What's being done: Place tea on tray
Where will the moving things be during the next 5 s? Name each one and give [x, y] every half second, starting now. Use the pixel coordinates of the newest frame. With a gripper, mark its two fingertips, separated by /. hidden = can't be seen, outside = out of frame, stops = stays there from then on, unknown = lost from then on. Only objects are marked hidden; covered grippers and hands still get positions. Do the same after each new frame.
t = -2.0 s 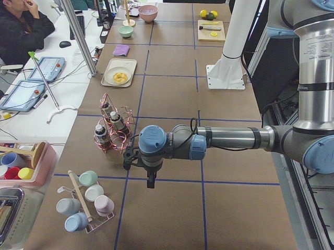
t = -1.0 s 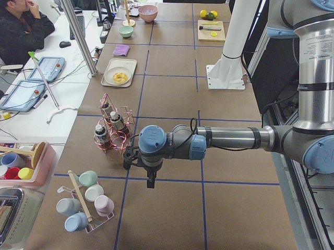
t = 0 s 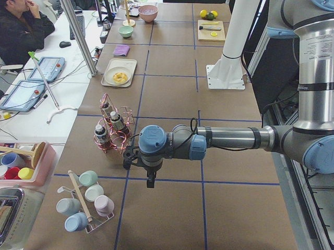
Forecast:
robot's left gripper: [151, 182]/[154, 163] [147, 165]/[150, 146] [144, 133]/[147, 116] [137, 125]/[139, 110] [129, 114]/[130, 100] [120, 117]/[122, 104] [114, 120]/[116, 108] [111, 120]/[113, 109] stops

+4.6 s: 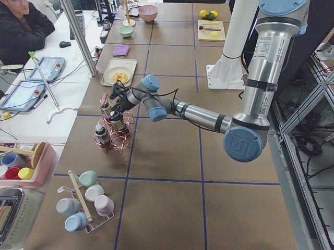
tea bottle with white cap: [120, 123] [119, 122] [119, 120] [118, 119] [125, 110] [132, 101] [139, 91] [149, 80] [159, 68] [161, 65] [162, 65]
robot's left gripper: [110, 120]/[112, 111] [110, 119]/[112, 111] [110, 117]/[112, 112] [109, 111]/[111, 106] [103, 107]/[104, 103] [110, 94]/[111, 90] [128, 78]/[129, 74] [147, 63]/[148, 60] [153, 58]/[154, 55] [155, 56]/[155, 53] [156, 57]/[156, 54]

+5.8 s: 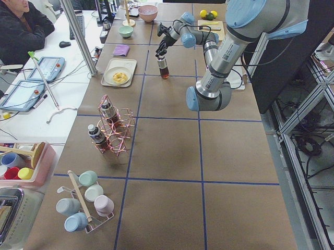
robot's left gripper: [157, 57]/[157, 53] [157, 56]/[158, 49] [157, 57]/[159, 48] [155, 68]/[158, 59] [160, 87]/[163, 78] [155, 105]/[160, 95] [142, 135]/[150, 123] [136, 154]/[145, 140] [135, 158]/[145, 143] stops
robot's right gripper: outside outside outside outside [152, 10]/[153, 6] [158, 35]/[159, 30] [162, 46]/[164, 41] [164, 55]/[165, 49] [162, 58]/[163, 52] stops

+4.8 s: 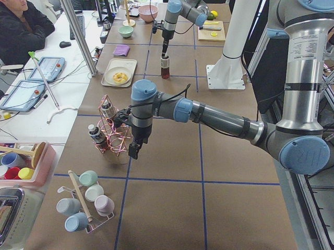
tea bottle with white cap: [165, 66] [165, 65] [165, 64] [164, 63] [145, 56] [123, 49] [122, 52] [122, 53] stops
robot's right gripper: [163, 57]/[164, 52] [163, 58]/[164, 52] [164, 57]/[164, 53] [158, 48]/[159, 46] [136, 36]/[136, 34] [120, 38]/[121, 35] [119, 42]/[120, 39] [119, 43]/[120, 41] [119, 43]/[120, 41] [118, 45]/[120, 41] [118, 45]/[120, 39]

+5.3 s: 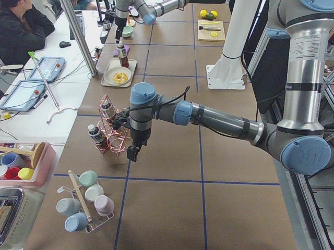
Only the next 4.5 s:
robot's left gripper: [134, 161]/[144, 146] [135, 165]/[144, 149] [141, 178]/[147, 160] [148, 185]/[152, 166] [150, 182]/[152, 163] stops
robot's right gripper: [119, 41]/[121, 35] [138, 25]/[138, 20] [156, 12]/[154, 7] [165, 3]/outside [168, 1]/outside [170, 1]/outside outside stops

